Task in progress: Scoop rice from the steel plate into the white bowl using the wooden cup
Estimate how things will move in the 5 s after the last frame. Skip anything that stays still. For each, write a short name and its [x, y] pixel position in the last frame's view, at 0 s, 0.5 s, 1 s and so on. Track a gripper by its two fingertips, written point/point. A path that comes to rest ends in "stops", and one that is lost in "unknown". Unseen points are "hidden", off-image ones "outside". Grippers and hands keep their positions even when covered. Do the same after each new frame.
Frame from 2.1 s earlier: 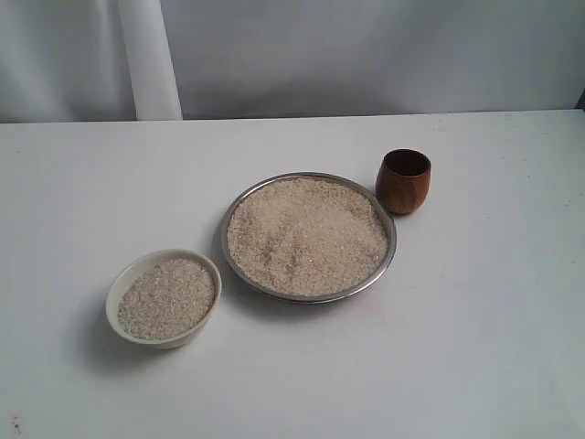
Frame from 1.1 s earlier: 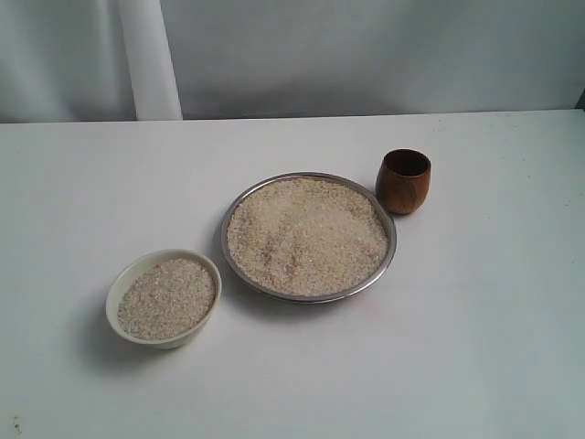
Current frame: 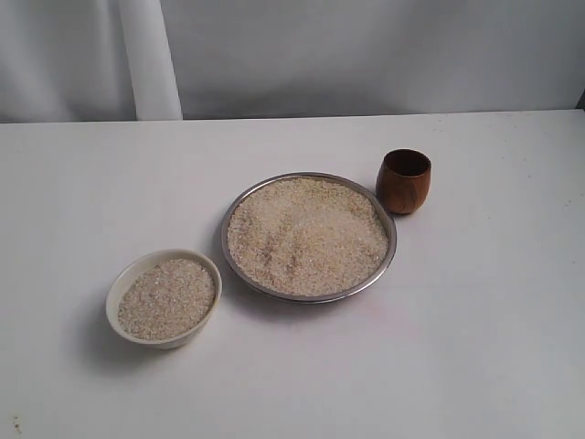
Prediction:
robot's right gripper: outside outside [546, 60]/[546, 60] [492, 163]/[492, 163] [437, 205]/[437, 205] [413, 209]/[466, 178] [408, 199]/[459, 168] [403, 212]/[453, 185] [392, 202]/[438, 174] [388, 188]/[434, 160] [383, 193]/[426, 167]

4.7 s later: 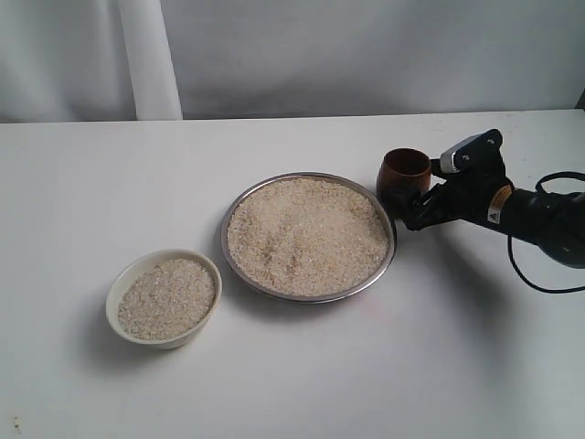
wooden cup: [403, 180] [404, 179] [404, 178] [405, 177] [405, 175] [415, 166] [410, 158] [374, 158] [346, 181] [334, 219] [336, 219]
robot's right gripper: [386, 193]/[429, 166] [382, 196]/[425, 169] [380, 200]/[422, 173] [370, 189]/[414, 162] [376, 186]/[412, 166] [377, 186]/[413, 165] [387, 147]/[423, 111] [362, 165]/[367, 105] [380, 207]/[366, 152] [376, 223]/[354, 173] [375, 237]/[355, 187]

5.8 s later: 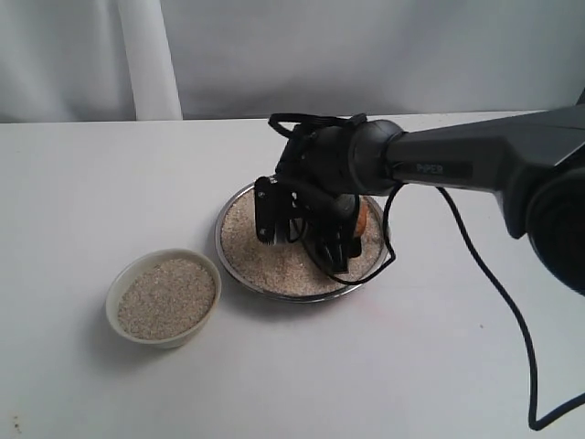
wooden cup: [338, 218] [329, 218] [329, 210] [316, 171] [307, 155] [304, 168] [287, 188] [252, 203] [217, 203] [207, 214] [215, 227]
robot's right gripper: [344, 253]/[338, 202] [325, 253]/[328, 203] [322, 243]/[345, 200] [310, 199]/[344, 162] [299, 179]/[337, 139] [287, 194]/[323, 152] [253, 208]/[285, 161] [239, 227]/[254, 165] [234, 254]/[229, 189] [221, 236]/[205, 174] [238, 245]/[214, 188]

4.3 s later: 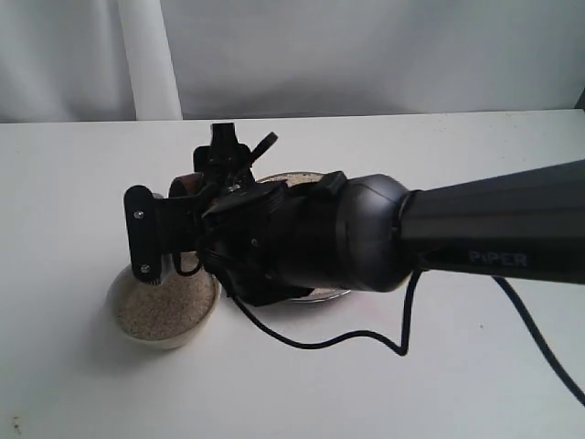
wooden cup: [201, 204] [215, 229] [215, 225] [210, 226] [191, 218] [186, 219] [180, 220] [179, 218] [216, 191] [288, 163] [318, 164]
robot's right gripper: [219, 232]/[212, 168] [231, 254]/[209, 195] [230, 246]/[198, 192] [228, 243]/[188, 195] [209, 229]/[159, 189] [199, 226]/[140, 197] [200, 225]/[139, 198] [204, 221]/[147, 188] [155, 233]/[133, 164] [301, 191]/[310, 131] [354, 207]/[359, 150]

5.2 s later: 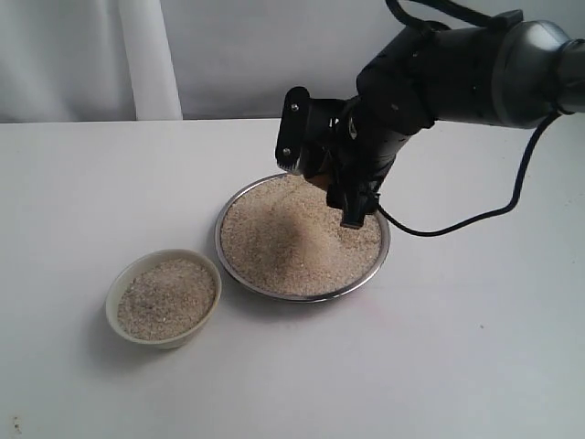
wooden cup: [331, 165] [318, 173] [313, 195] [319, 205] [326, 216] [327, 224] [314, 223] [307, 220] [303, 216] [298, 209] [259, 199]
robot's right gripper: [344, 202]/[352, 145] [328, 209]/[342, 154] [320, 220]/[330, 164] [382, 198]/[368, 143] [378, 215]/[352, 169] [337, 240]/[318, 191] [317, 246]/[304, 196] [306, 249]/[306, 198] [295, 249]/[304, 199] [297, 244]/[316, 197] [267, 192]/[296, 142]

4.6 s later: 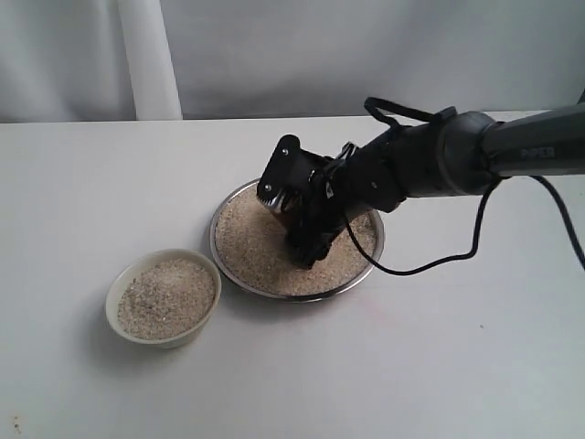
wooden cup: [298, 208] [252, 197] [208, 183] hidden [188, 222] [194, 215] [186, 217] [184, 215] [181, 210] [181, 209] [186, 224]
robot's right gripper: [296, 239]/[317, 191] [257, 191]/[286, 140] [193, 232]/[206, 164] [173, 239]/[171, 174] [222, 256]/[193, 199] [223, 233]/[182, 181] [213, 237]/[165, 189] [216, 233]/[165, 187] [212, 221]/[157, 179] [213, 229]/[157, 192] [218, 238]/[170, 193]

